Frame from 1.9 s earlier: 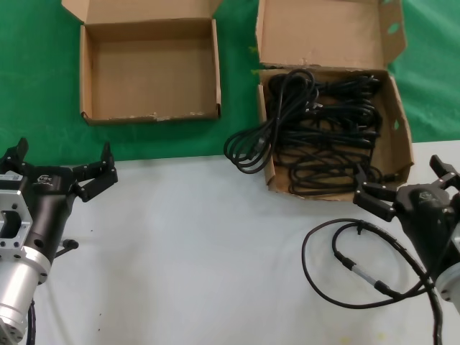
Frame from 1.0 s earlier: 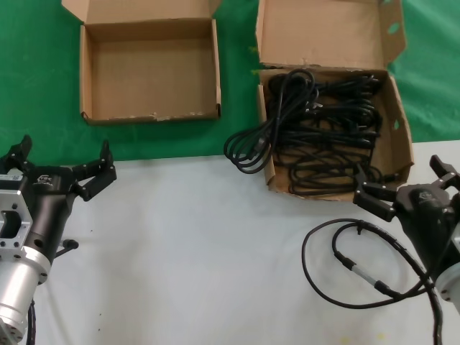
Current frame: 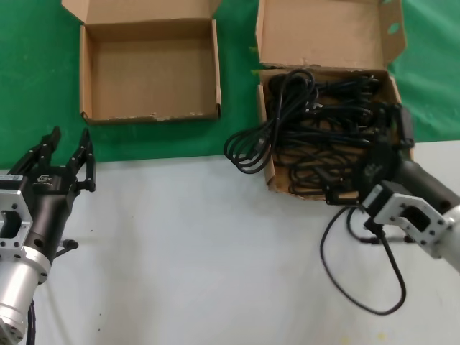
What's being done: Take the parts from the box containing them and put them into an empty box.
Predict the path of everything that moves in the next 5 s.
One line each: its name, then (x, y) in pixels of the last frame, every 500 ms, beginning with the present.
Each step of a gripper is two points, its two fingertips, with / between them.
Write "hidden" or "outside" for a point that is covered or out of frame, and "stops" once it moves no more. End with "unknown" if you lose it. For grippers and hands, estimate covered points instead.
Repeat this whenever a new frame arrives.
bundled black power cable: (272, 121) (272, 121) (272, 121) (271, 120) (270, 117) (269, 112) (268, 97) (247, 66) (188, 45) (159, 50) (158, 59)
robot's left gripper: (53, 130)/(88, 132) (65, 128)/(77, 129) stops
robot's right gripper: (320, 168)/(364, 102) (293, 157)/(291, 89) (285, 145)/(262, 84) (284, 133)/(256, 78) (281, 127)/(258, 82) (279, 116)/(267, 94) (277, 111)/(272, 100) (260, 63)/(257, 53) (196, 52)/(194, 41) (168, 52)/(165, 41) (180, 42)/(178, 17)

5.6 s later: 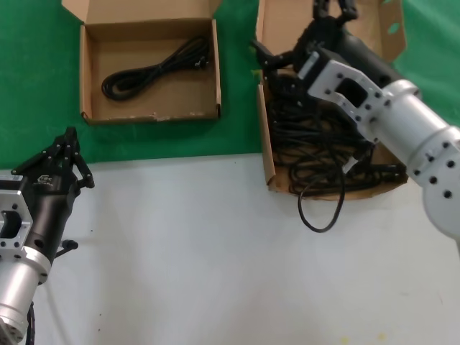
robot's left gripper: (69, 128)/(74, 129) (68, 128)/(74, 129) (62, 130)/(78, 130) (49, 133)/(87, 134) (31, 138)/(98, 141) (22, 143)/(102, 145) stops
robot's right gripper: (261, 35)/outside (270, 53)/outside (277, 73)/(338, 4) (291, 94)/(360, 38) (310, 115)/(384, 73) (332, 137)/(407, 111) (355, 161)/(429, 149) (357, 164)/(431, 152) stops

